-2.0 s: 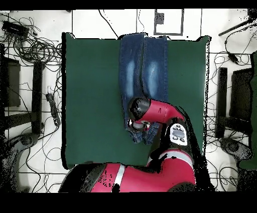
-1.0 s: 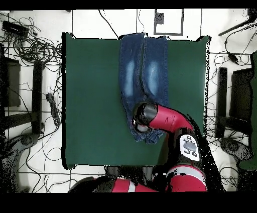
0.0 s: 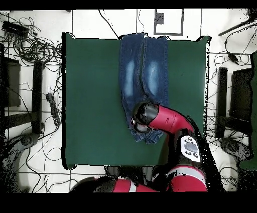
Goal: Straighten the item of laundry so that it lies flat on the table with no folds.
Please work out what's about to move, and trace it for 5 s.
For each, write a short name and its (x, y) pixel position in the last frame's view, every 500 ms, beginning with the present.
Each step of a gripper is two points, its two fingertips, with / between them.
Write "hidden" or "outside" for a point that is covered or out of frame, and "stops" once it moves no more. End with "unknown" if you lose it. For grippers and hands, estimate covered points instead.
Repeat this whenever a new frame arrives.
gripper: (143, 126)/(143, 126) (135, 122)/(135, 122) (129, 121)/(130, 121) (124, 119)/(131, 123) (128, 126)/(135, 129) (137, 134)/(146, 136) (148, 129)/(157, 131) (158, 113)/(166, 115) (161, 111)/(169, 113) (157, 112)/(165, 114) (154, 111)/(162, 111)

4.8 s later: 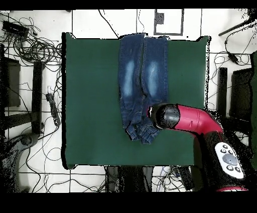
gripper: (155, 112)/(163, 113) (155, 110)/(163, 110) (158, 115)/(166, 113) (156, 116)/(164, 114) (147, 114)/(155, 112) (149, 116)/(158, 115) (159, 120)/(168, 120) (160, 122)/(169, 122) (155, 122)/(163, 122) (152, 125)/(160, 125) (149, 132)/(157, 133)

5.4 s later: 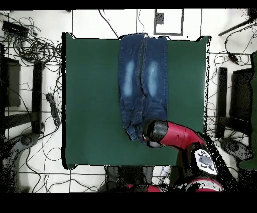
gripper: (150, 139)/(157, 139) (157, 143)/(157, 143) (158, 143)/(158, 143) (163, 144)/(163, 144) (168, 143)/(168, 143) (173, 143)/(173, 143) (170, 145)/(178, 146) (174, 143)/(182, 144) (178, 133)/(187, 135) (179, 120)/(187, 123) (177, 112)/(177, 112)

